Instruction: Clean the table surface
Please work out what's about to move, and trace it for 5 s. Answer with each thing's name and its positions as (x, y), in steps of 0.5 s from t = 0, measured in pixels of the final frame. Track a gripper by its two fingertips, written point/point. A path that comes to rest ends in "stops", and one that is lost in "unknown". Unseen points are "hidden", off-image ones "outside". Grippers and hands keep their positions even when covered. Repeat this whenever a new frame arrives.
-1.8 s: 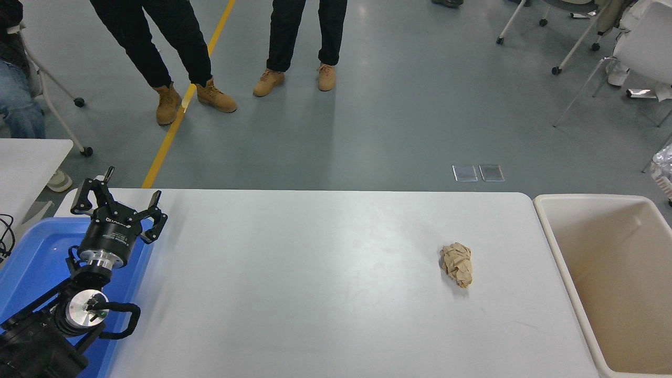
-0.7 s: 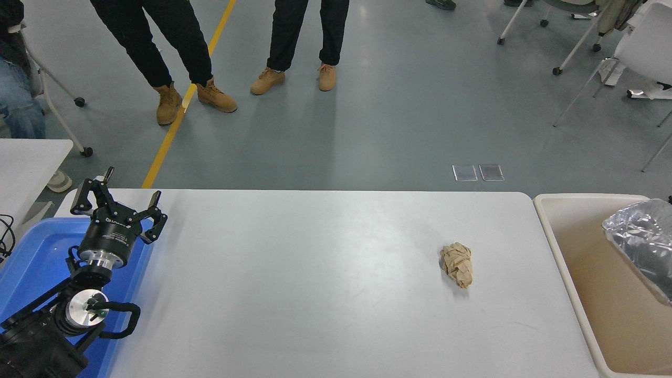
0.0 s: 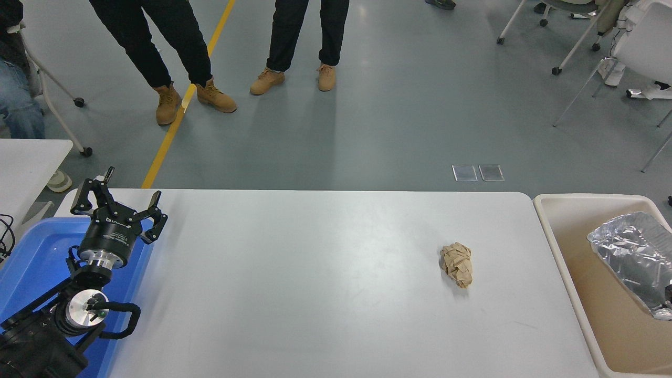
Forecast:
aluminum foil tray: (637, 264) (634, 265) (607, 283) hidden hidden hidden hidden hidden hidden hidden hidden
robot's right gripper: (669, 301)/(669, 301) (666, 302)/(666, 302) (656, 288)/outside (660, 277)/outside outside outside outside outside outside/(631, 120) (622, 101)/(574, 133) (601, 130)/(558, 161)

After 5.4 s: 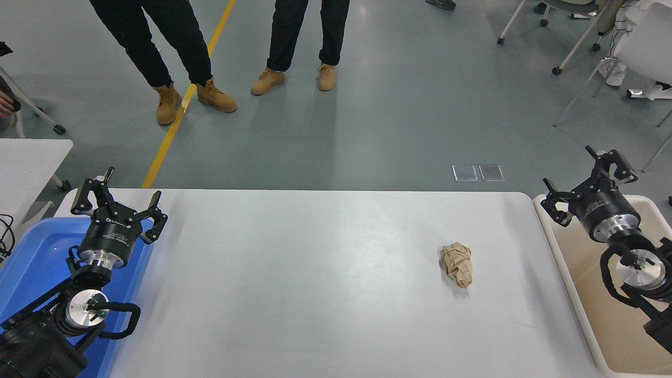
robot's right gripper: (590, 146)/(550, 175) (590, 149)/(550, 179) (603, 129)/(566, 163) (578, 106)/(571, 147) (542, 145)/(562, 172) (485, 201)/(516, 211) (456, 235)/(488, 236) (446, 246)/(478, 244) (445, 251)/(477, 248) (440, 257)/(472, 255) (436, 264)/(464, 261)

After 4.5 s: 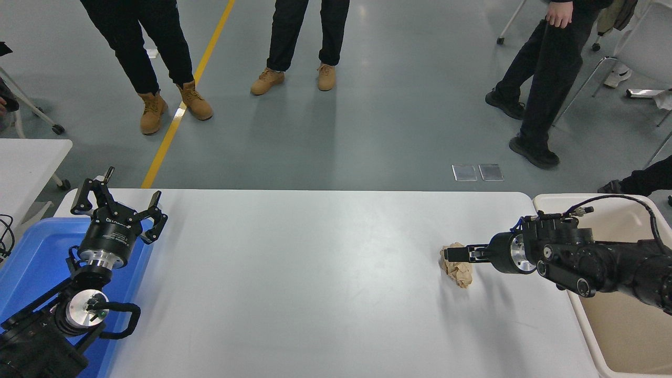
crumpled brown paper: (457, 264) (457, 264) (461, 263) (464, 262) (469, 256) (487, 230) (524, 184) (586, 135) (644, 130) hidden hidden
robot's right gripper: (440, 257)/(472, 255) (436, 264)/(464, 261) (445, 269)/(464, 267) (455, 271)/(461, 270) (457, 268)/(457, 268) (476, 238)/(476, 238) (508, 190)/(508, 190) (567, 132)/(567, 132) (641, 133)/(641, 133) outside outside

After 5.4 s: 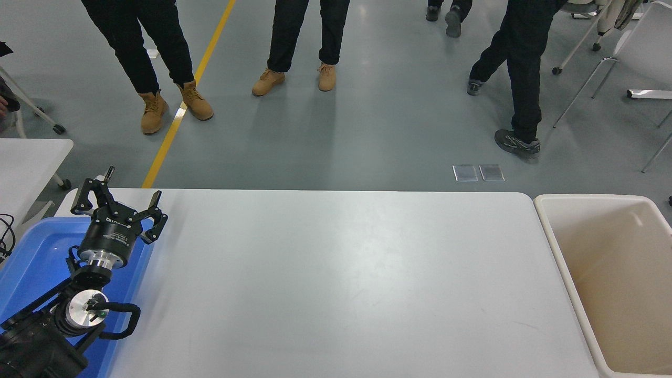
robot's right gripper: outside (650, 262)/(650, 262) (643, 270)/(643, 270) (631, 265)/(647, 280) (631, 260)/(658, 287) (639, 250)/(666, 282) outside outside outside outside/(631, 136) (636, 124)/(590, 155)

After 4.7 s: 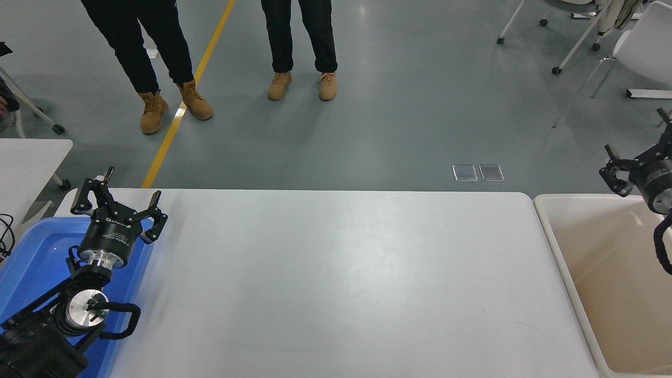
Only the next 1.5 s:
robot's right gripper: (666, 108)/(616, 141) (624, 131)/(579, 161) (582, 147)/(543, 176) (562, 160)/(526, 187)

